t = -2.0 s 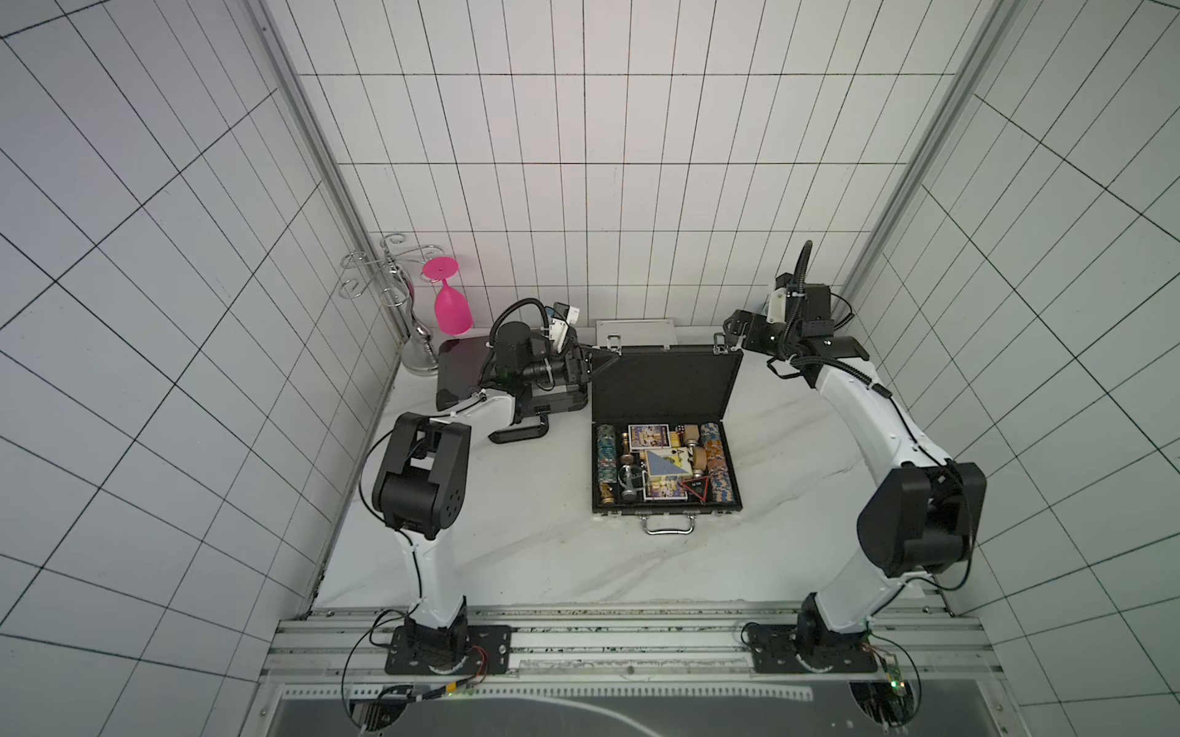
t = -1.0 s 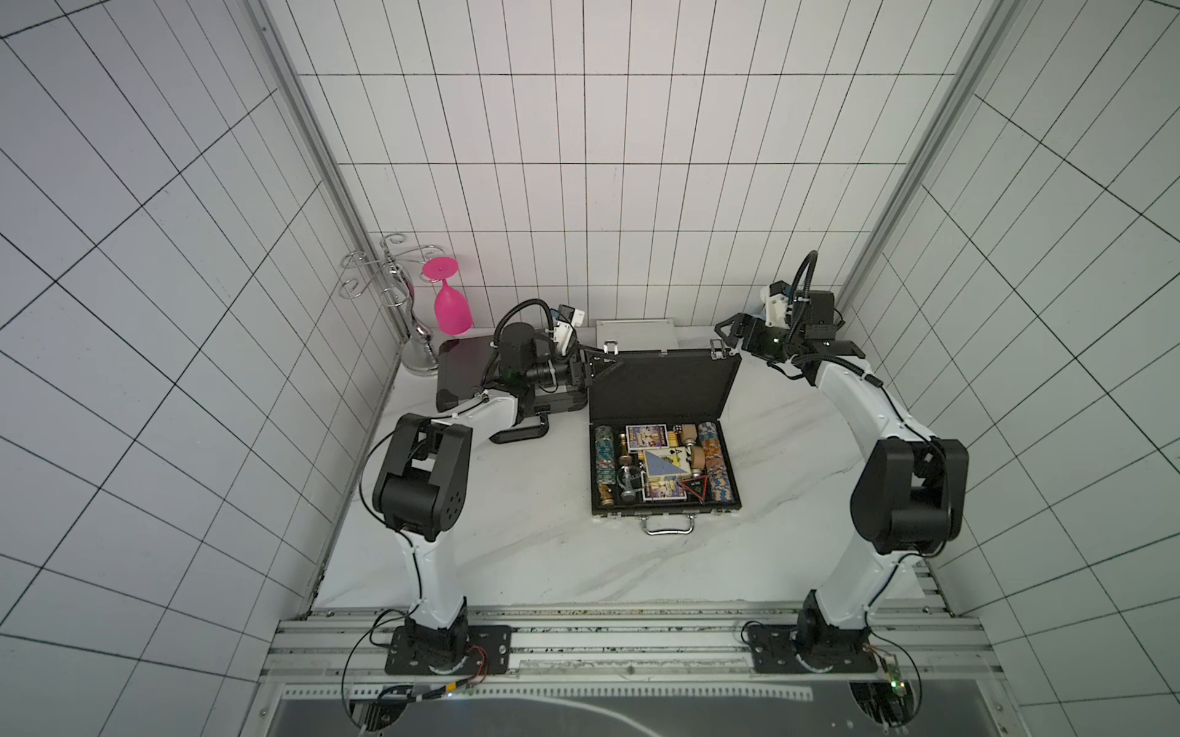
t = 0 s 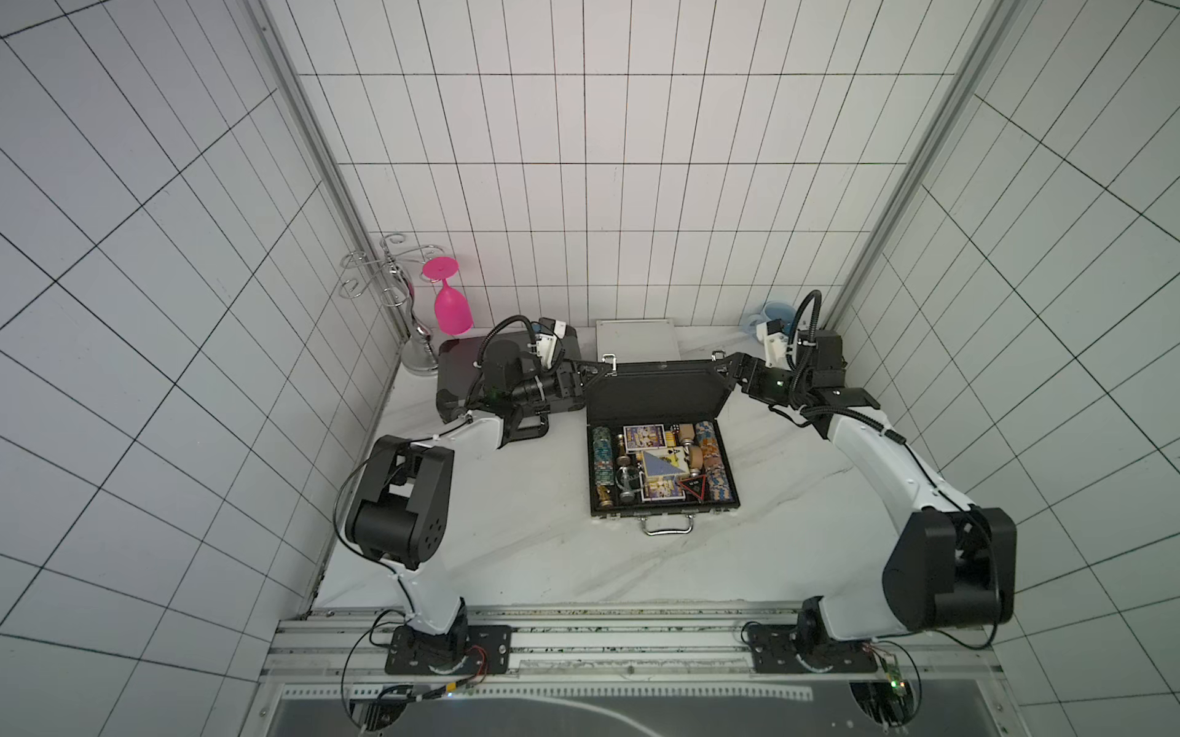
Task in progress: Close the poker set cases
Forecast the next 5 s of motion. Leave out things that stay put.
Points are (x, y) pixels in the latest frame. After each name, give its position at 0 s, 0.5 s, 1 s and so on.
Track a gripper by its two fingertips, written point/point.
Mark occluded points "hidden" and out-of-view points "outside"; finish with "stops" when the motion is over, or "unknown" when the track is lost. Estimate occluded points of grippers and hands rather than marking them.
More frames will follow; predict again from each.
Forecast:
black poker case with silver handle: (662, 440) (662, 446) (662, 458) (662, 464) stops
robot's left gripper: (592, 364)/(609, 366) (568, 353)/(590, 350) (558, 366)/(586, 358) (561, 379)/(592, 371) (556, 387)/(589, 378) (555, 390)/(589, 381) (579, 406)/(614, 402) (576, 455)/(611, 458) (573, 492)/(609, 494) (581, 520)/(614, 525) (582, 527)/(616, 532)
robot's right gripper: (708, 367)/(734, 378) (711, 373)/(737, 384) (717, 418)/(747, 430) (719, 443)/(754, 457) (733, 455)/(777, 468) (747, 430)/(794, 442) (729, 438)/(773, 447) (712, 435)/(751, 443) (724, 427)/(761, 445) (713, 428)/(751, 445) (708, 424)/(742, 435)

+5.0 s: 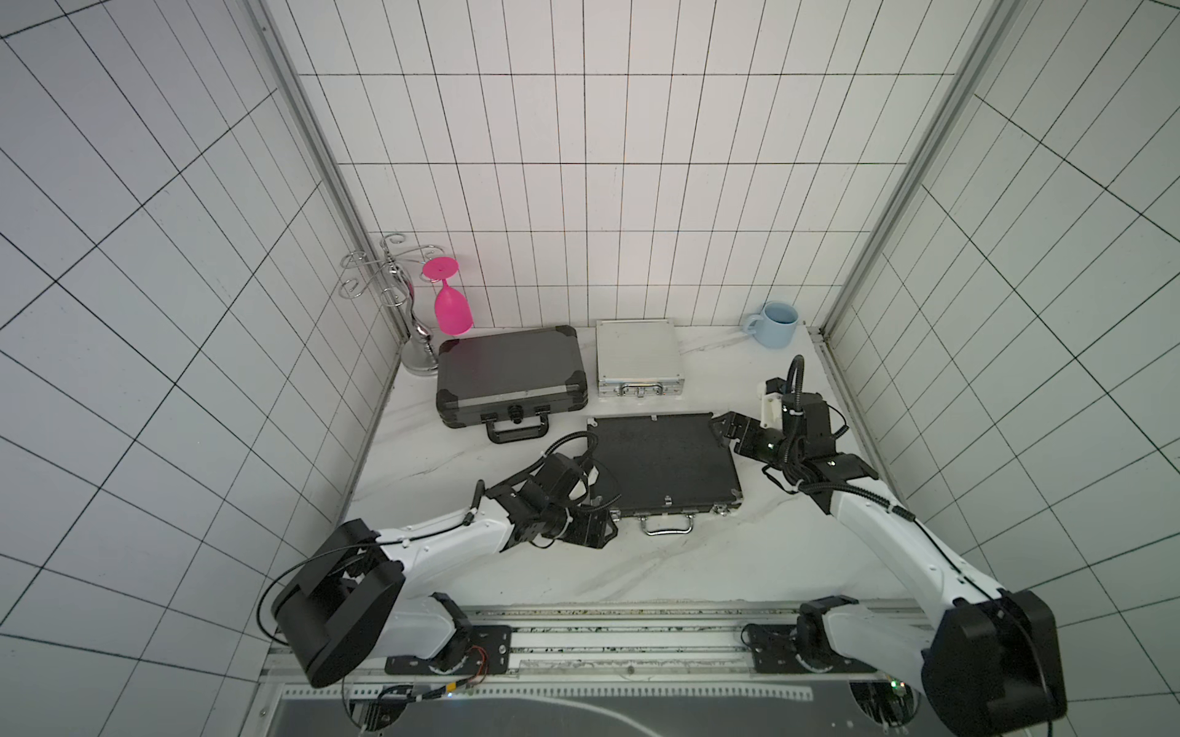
robot's left gripper: (582, 526)/(616, 532) (582, 518)/(616, 522) (577, 514)/(613, 520) (574, 514)/(610, 521) (571, 515)/(607, 523) (558, 522)/(596, 530) (567, 520)/(604, 527) (574, 520)/(609, 528) (573, 509)/(609, 522) (567, 503)/(604, 518) (552, 497)/(591, 508)
robot's right gripper: (708, 424)/(742, 435) (707, 438)/(720, 443) (695, 444)/(708, 448) (669, 472)/(676, 472) (656, 487)/(662, 487) stops

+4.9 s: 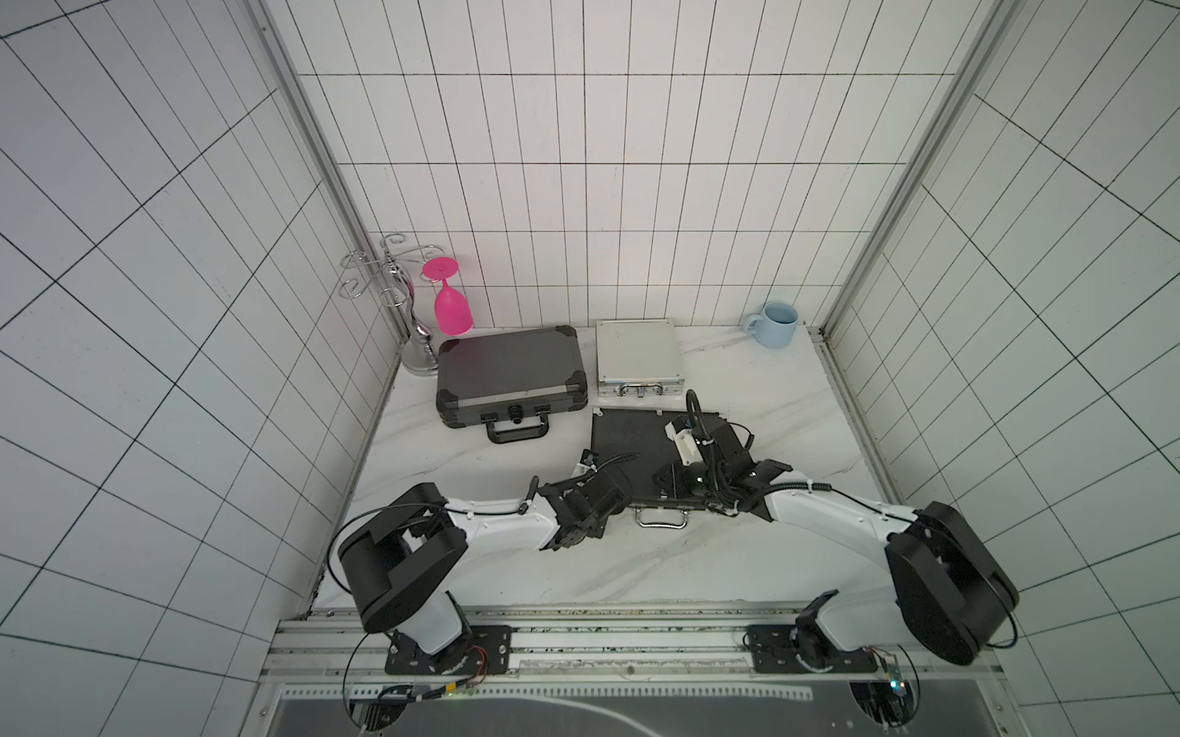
robot's left gripper: (554, 496)/(593, 508) (581, 461)/(623, 470) (629, 458)/(658, 465) (634, 460)/(656, 466) (634, 460)/(656, 466) (634, 460)/(656, 466) (636, 460)/(656, 465) (699, 482)/(719, 491) stops
robot's right gripper: (653, 483)/(660, 483) (659, 486)/(666, 486) (689, 487)/(697, 487) (715, 507)/(723, 508) (716, 537)/(724, 539) (722, 525)/(731, 526) (721, 505)/(730, 507) (743, 482)/(752, 485) (724, 504)/(731, 506) (721, 523)/(727, 525) (722, 523)/(728, 525)

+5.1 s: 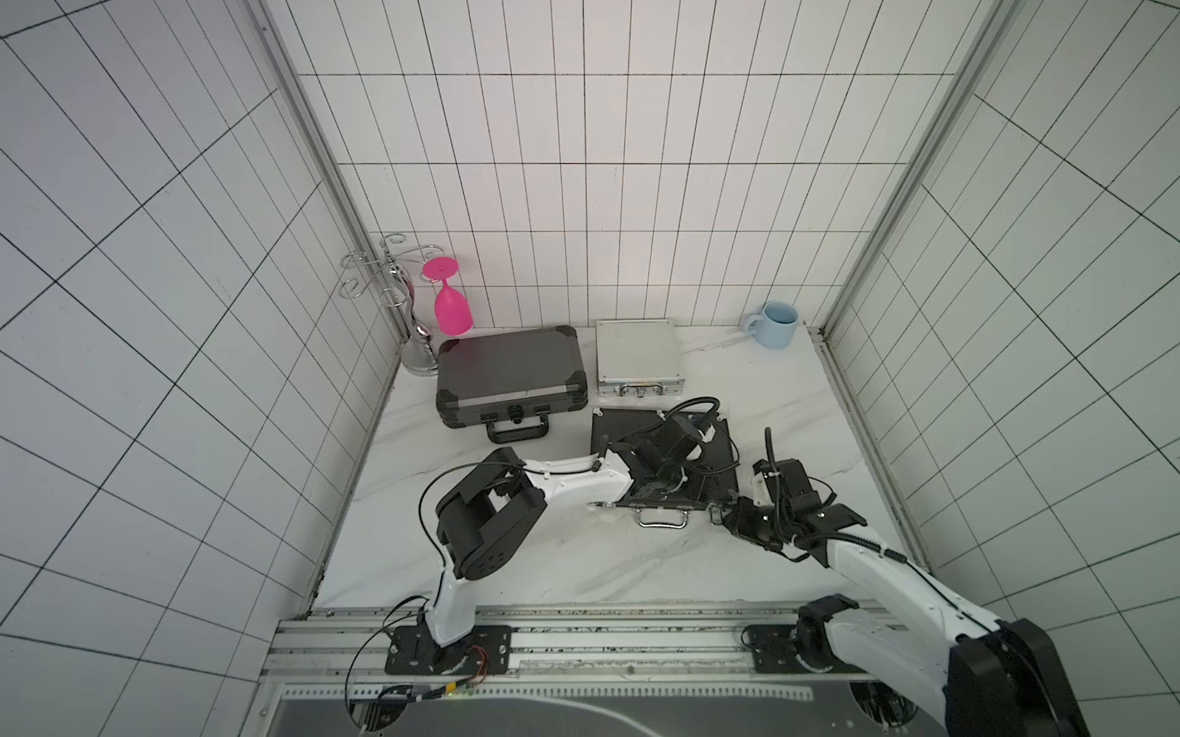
robot's left gripper: (698, 480)/(717, 487) (698, 480)/(717, 487) (698, 480)/(717, 487) (698, 480)/(718, 487) (698, 480)/(718, 487) (698, 480)/(718, 488) (699, 481)/(719, 488) (696, 476)/(715, 482) (695, 473)/(714, 480) (694, 474)/(713, 480) (651, 460)/(675, 465)
robot's right gripper: (722, 522)/(728, 525) (723, 513)/(725, 513) (718, 507)/(720, 507) (721, 516)/(722, 517) (720, 520)/(722, 520) (717, 518)/(719, 519) (715, 521)/(717, 522) (712, 511)/(714, 512) (719, 501)/(721, 502) (737, 486)/(742, 489) (717, 440)/(754, 451)

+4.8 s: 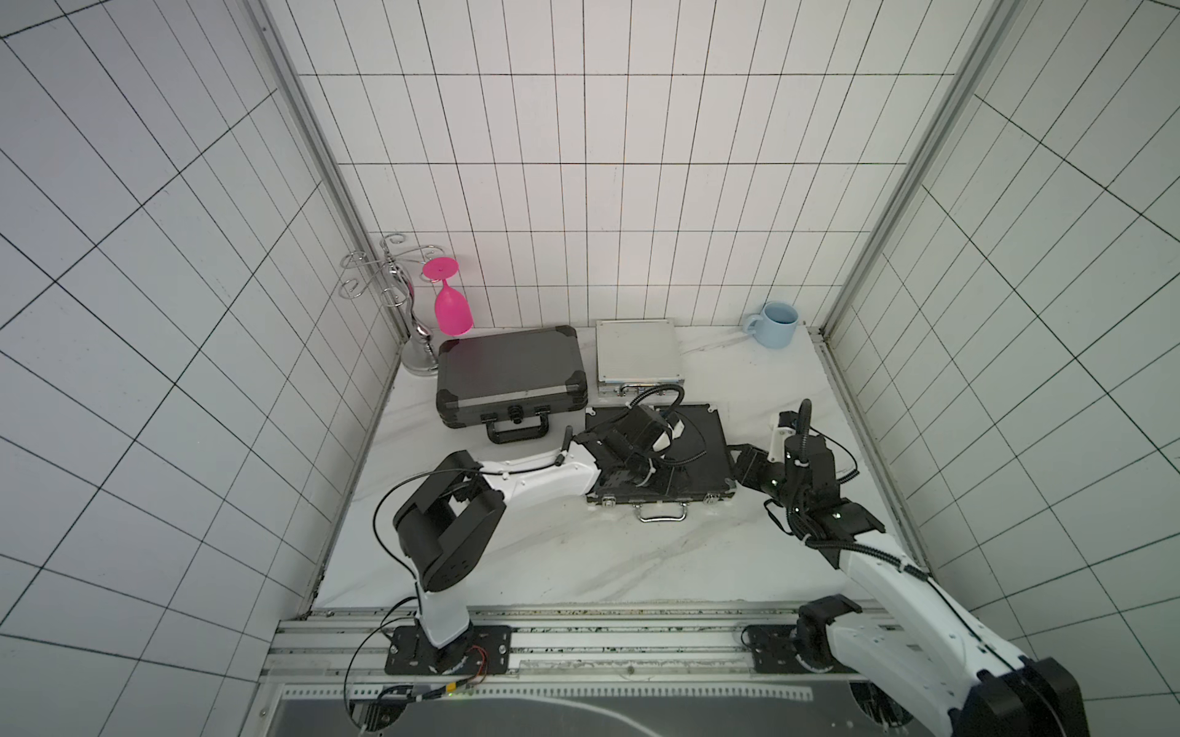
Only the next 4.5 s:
robot's left gripper: (671, 478)/(691, 483) (576, 419)/(614, 417) (460, 419)/(506, 408) (442, 433)/(487, 424) (449, 423)/(494, 415) stops
robot's right gripper: (727, 448)/(748, 456) (722, 414)/(765, 423) (761, 372)/(813, 381) (787, 401)/(837, 415) (784, 415)/(833, 427) (769, 430)/(816, 438) stops

